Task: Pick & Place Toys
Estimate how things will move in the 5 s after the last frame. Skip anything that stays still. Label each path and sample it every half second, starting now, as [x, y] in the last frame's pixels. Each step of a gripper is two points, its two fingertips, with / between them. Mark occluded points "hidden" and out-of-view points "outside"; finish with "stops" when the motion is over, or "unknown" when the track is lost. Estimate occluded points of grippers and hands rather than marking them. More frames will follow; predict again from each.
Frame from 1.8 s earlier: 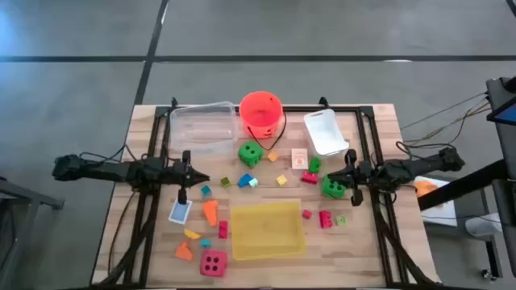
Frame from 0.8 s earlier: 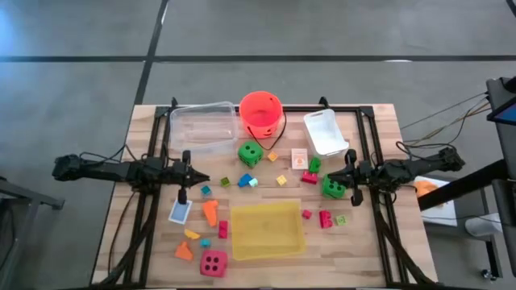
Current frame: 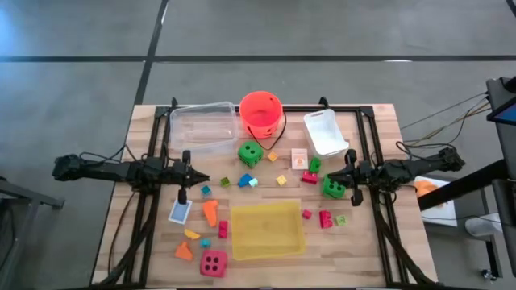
robot's left gripper: [209, 178]/[209, 179] [209, 178]/[209, 180] [209, 178]/[209, 179] [209, 178]/[209, 180] [209, 178]/[209, 179] [208, 167]/[208, 168] [208, 164]/[208, 165] [205, 156]/[205, 157] stops
robot's right gripper: [327, 177]/[327, 177] [327, 177]/[327, 177] [327, 177]/[327, 177] [327, 177]/[327, 177] [327, 177]/[327, 177] [327, 177]/[327, 177] [332, 172]/[332, 171] [331, 172]/[331, 172] [330, 175]/[330, 172] [327, 177]/[327, 162] [325, 178]/[329, 164]

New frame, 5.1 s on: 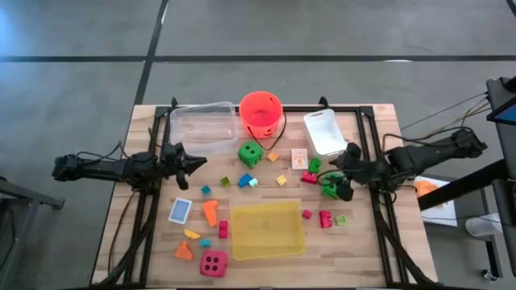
robot's right gripper: [325, 179]/[329, 165] [333, 188]/[336, 174] [333, 197]/[335, 182] [332, 196]/[334, 182] [332, 196]/[334, 181] [331, 196]/[334, 181] [331, 200]/[334, 185] [328, 202]/[332, 181] [334, 195]/[338, 175] [332, 189]/[335, 179] [329, 191]/[333, 181]

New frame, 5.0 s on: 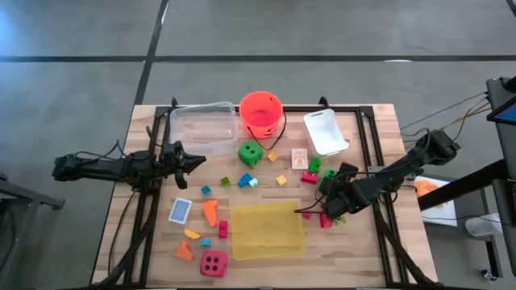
green foam die: [329, 181] [325, 180] [311, 184] [299, 198] [288, 217] [283, 225] [282, 224] [281, 221] [283, 224] stops
robot's right gripper: [329, 191]/[333, 181] [326, 188]/[329, 179] [312, 190]/[314, 182] [301, 206]/[302, 198] [290, 225]/[289, 218] [285, 233]/[285, 227] [283, 231]/[283, 225] [282, 229]/[282, 223] [284, 232]/[284, 228] [284, 236]/[284, 226] [281, 243]/[281, 224]

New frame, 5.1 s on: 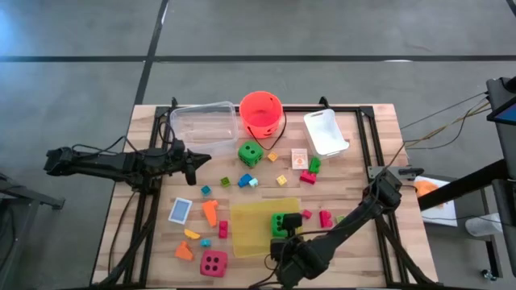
pink letter B: [326, 219] [326, 219] hidden [326, 219] [326, 219] [326, 219] [325, 219] [323, 219] [320, 217] [307, 205] [303, 174]
robot's left gripper: [210, 156]/[211, 157] [210, 156]/[211, 157] [209, 152]/[209, 153] [208, 153]/[208, 154] [207, 151]/[208, 152] [207, 151]/[208, 152] [207, 151]/[208, 152] [207, 151]/[208, 152] [207, 151]/[208, 152] [220, 154]/[220, 155] [229, 155]/[229, 157]
robot's right gripper: [280, 243]/[281, 224] [292, 227]/[301, 208] [313, 221]/[328, 208] [325, 219]/[342, 211] [323, 219]/[339, 211] [319, 221]/[335, 213] [317, 225]/[332, 218] [318, 225]/[328, 220] [321, 224]/[327, 219] [309, 212]/[314, 205] [296, 180]/[301, 173]

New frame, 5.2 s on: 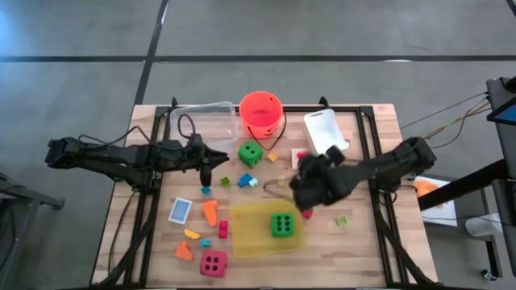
pink letter B: [304, 159] hidden [322, 124] [320, 126] [320, 129] [320, 131] [320, 132] [320, 132] [320, 132] [320, 132] hidden
robot's right gripper: [304, 162]/[311, 156] [320, 129]/[328, 126] [317, 126]/[324, 124] [318, 131]/[325, 129] [317, 134]/[323, 131] [316, 136]/[322, 134] [316, 136]/[322, 134] [314, 136]/[324, 133] [313, 136]/[325, 132] [318, 131]/[330, 127] [308, 141]/[321, 137]

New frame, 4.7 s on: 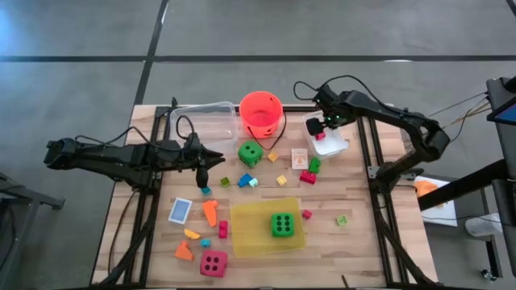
robot's right gripper: [316, 130]/[329, 126] [303, 148]/[315, 143] [287, 157]/[299, 153] [288, 163]/[301, 158] [287, 164]/[303, 158] [294, 162]/[311, 155] [298, 161]/[315, 155] [292, 160]/[309, 156] [290, 163]/[307, 159] stops

